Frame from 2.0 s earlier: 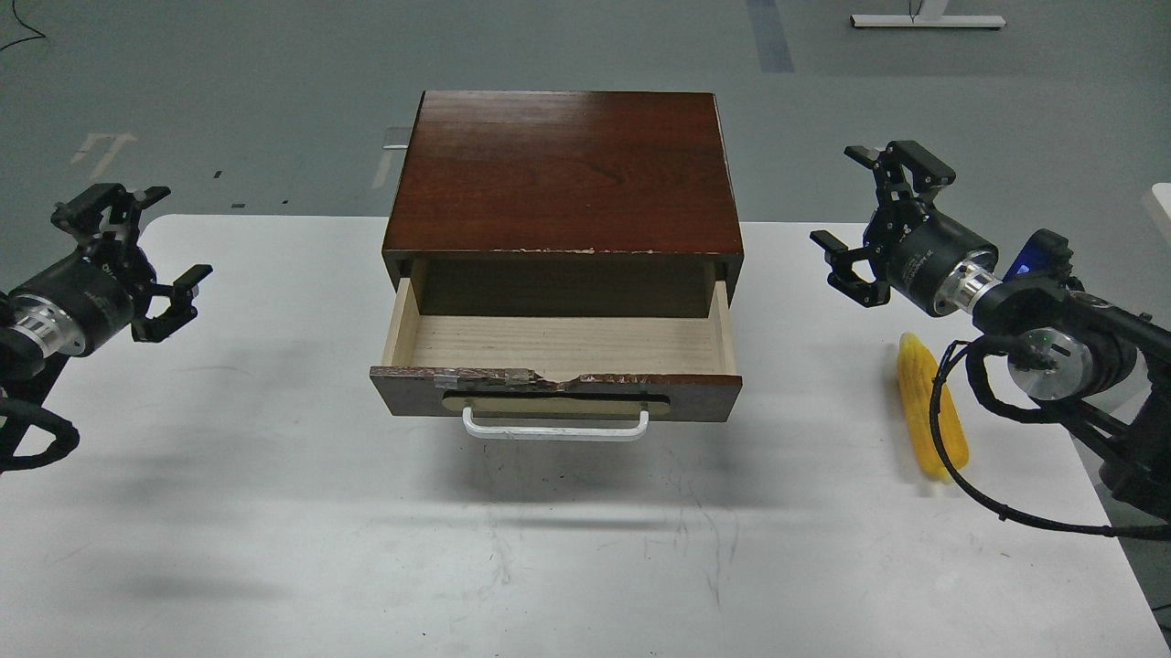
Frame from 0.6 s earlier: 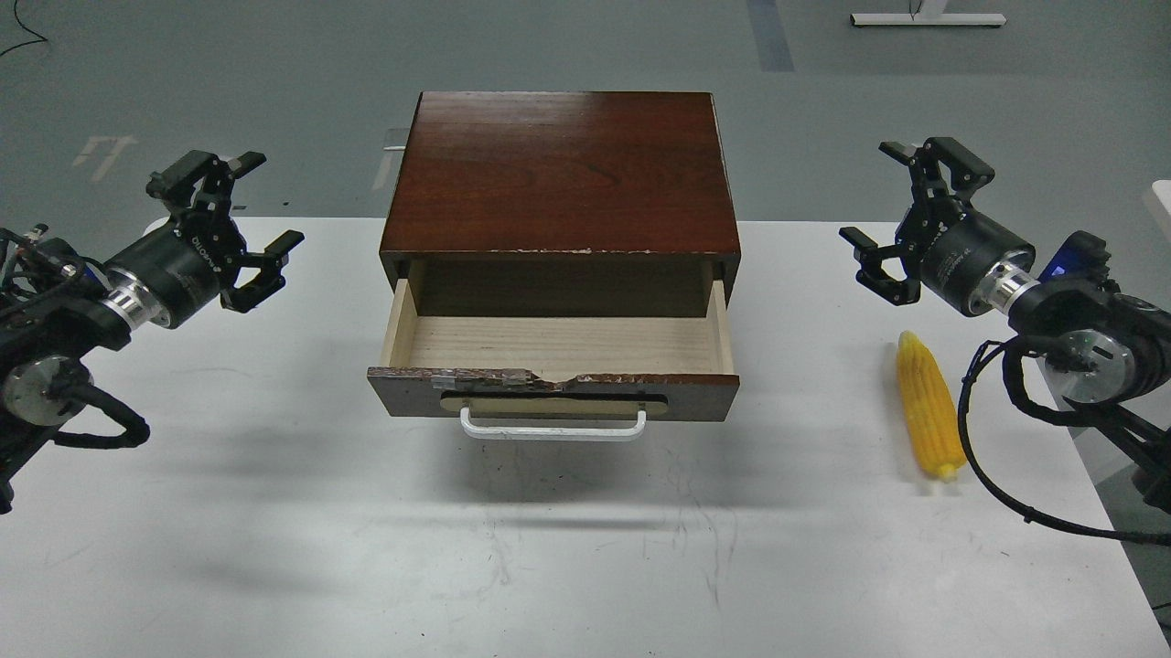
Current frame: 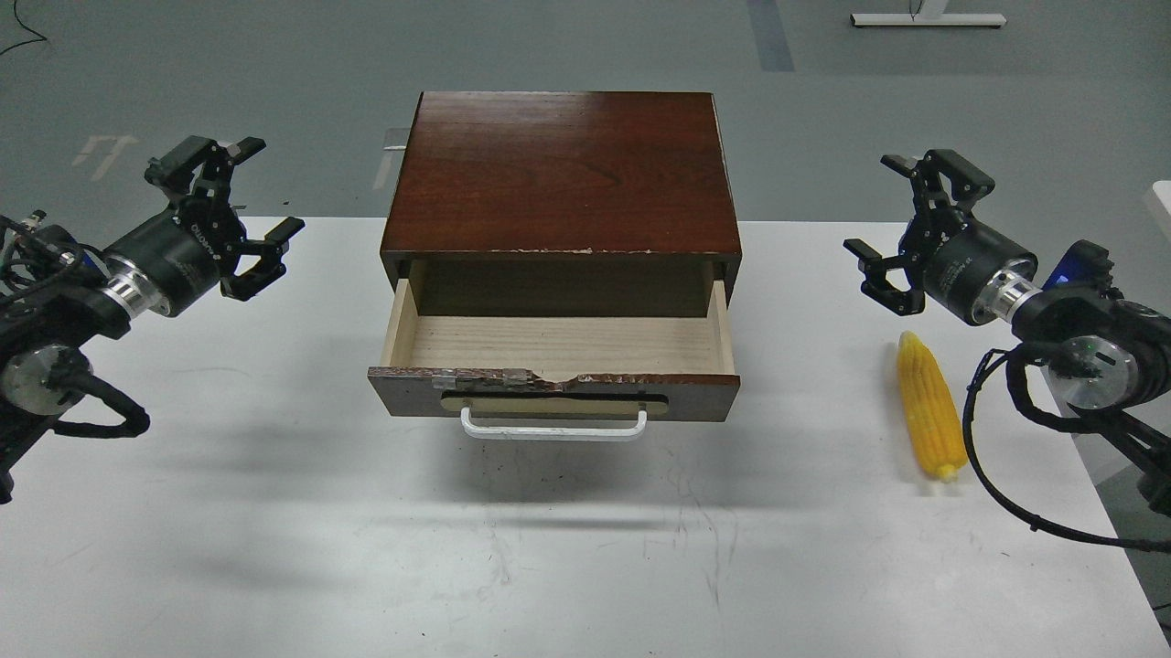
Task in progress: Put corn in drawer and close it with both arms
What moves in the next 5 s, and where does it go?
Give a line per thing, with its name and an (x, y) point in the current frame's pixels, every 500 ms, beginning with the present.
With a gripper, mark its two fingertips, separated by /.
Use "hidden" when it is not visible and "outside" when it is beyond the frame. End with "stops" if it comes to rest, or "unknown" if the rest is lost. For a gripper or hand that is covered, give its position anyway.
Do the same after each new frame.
yellow corn cob: (931, 408) (931, 408) (931, 408) (932, 394) (938, 166) (590, 190) (544, 284) (547, 324) stops
robot's left gripper: (249, 134)/(290, 208) (237, 142)/(278, 215) (236, 139)/(277, 212) (207, 145)/(249, 218) (192, 141)/(234, 215) (179, 137)/(223, 212) (141, 136)/(187, 212) (140, 135)/(187, 210) (134, 132)/(181, 208) (134, 70)/(162, 146) (416, 130)/(416, 130)
robot's right gripper: (891, 166)/(857, 239) (965, 275)/(1030, 283) (929, 395)/(991, 397) (911, 408)/(926, 409) (934, 197)/(935, 197) (577, 176)/(579, 170) (561, 337)/(578, 246) (545, 303)/(569, 213) outside/(833, 22) (957, 151)/(914, 227) (952, 191)/(913, 264)

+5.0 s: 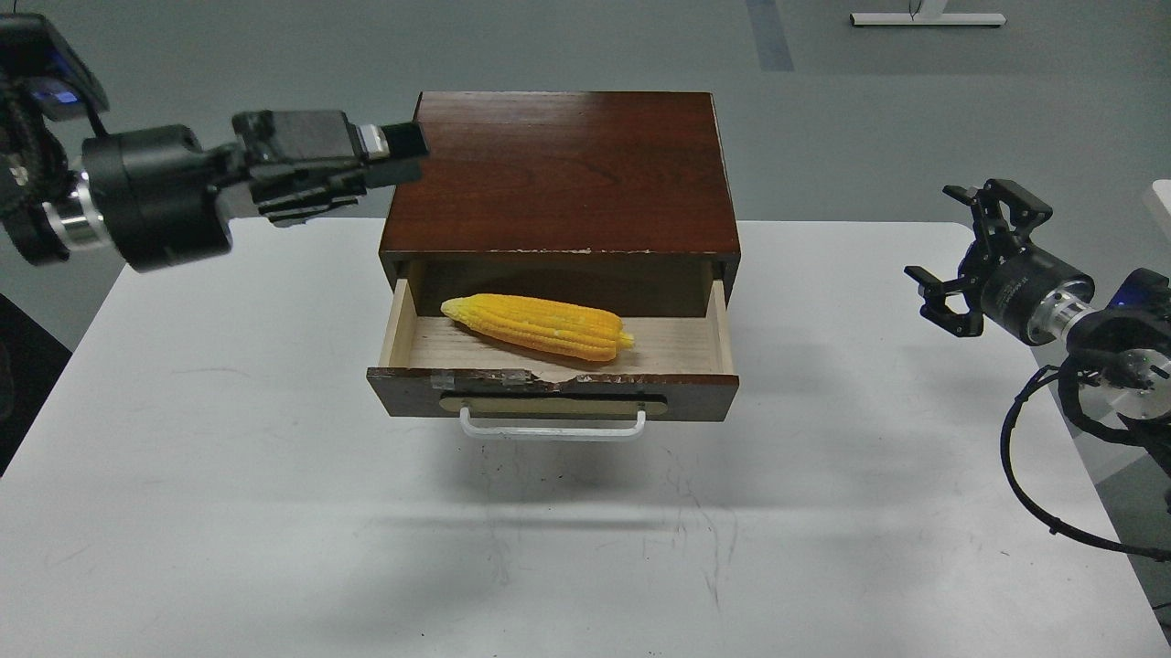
yellow corn cob: (540, 327) (540, 327) (540, 327) (540, 327) (540, 327) (540, 327) (540, 327) (538, 318) (542, 298) (543, 276) hidden
wooden drawer with white handle: (556, 342) (556, 342) (556, 342) (556, 342) (556, 342) (556, 342) (556, 341) (556, 329) (558, 309) (560, 289) (560, 271)
robot's left gripper: (423, 138)/(423, 138) (520, 394)/(520, 394) (544, 511)/(544, 511) (567, 497)/(567, 497) (559, 443)/(559, 443) (557, 452)/(557, 452) (548, 441)/(548, 441) (545, 418)/(545, 418) (550, 398)/(550, 398) (563, 371)/(563, 371) (566, 342)/(566, 342)
robot's right gripper: (951, 192)/(913, 265) (970, 222)/(941, 295) (987, 247)/(962, 318) (952, 235)/(928, 306) (952, 238)/(928, 308) (954, 240)/(931, 310) (955, 240)/(931, 310) (951, 244)/(928, 314) stops

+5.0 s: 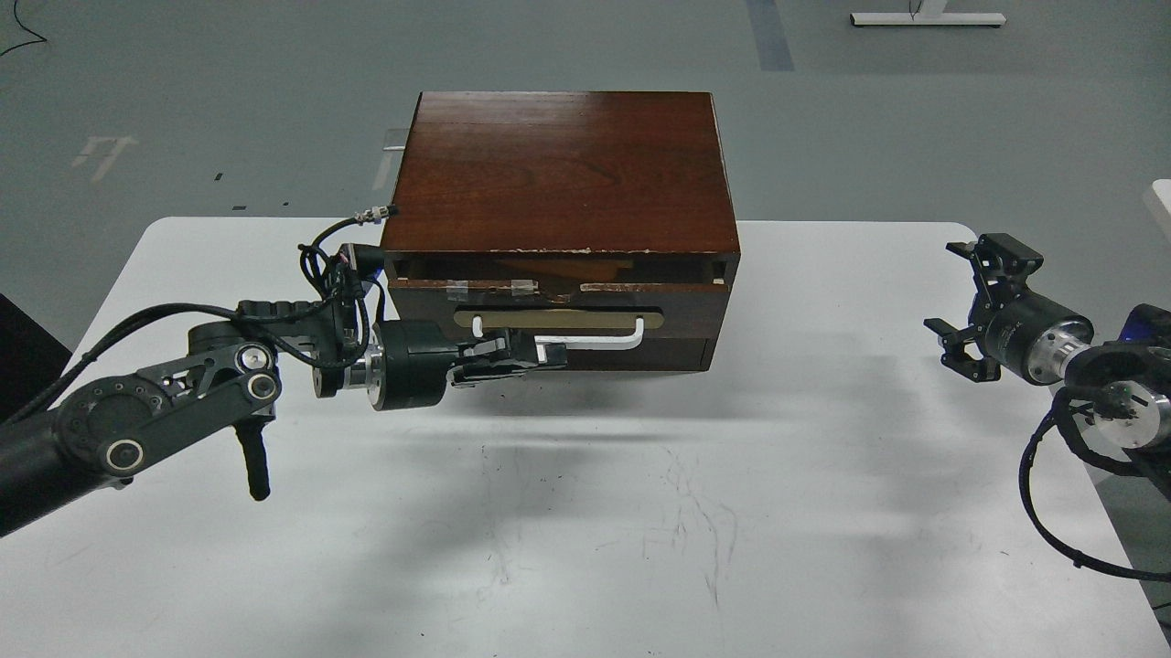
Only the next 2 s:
robot's left gripper: (565, 342)/(565, 342) (573, 332)/(573, 332) (567, 309)/(556, 316) (476, 118)/(484, 188) (229, 95)/(280, 168)
robot's right gripper: (955, 249)/(932, 319) (951, 236)/(927, 306) (952, 236)/(928, 306) (953, 214)/(927, 285) (905, 171)/(871, 241)

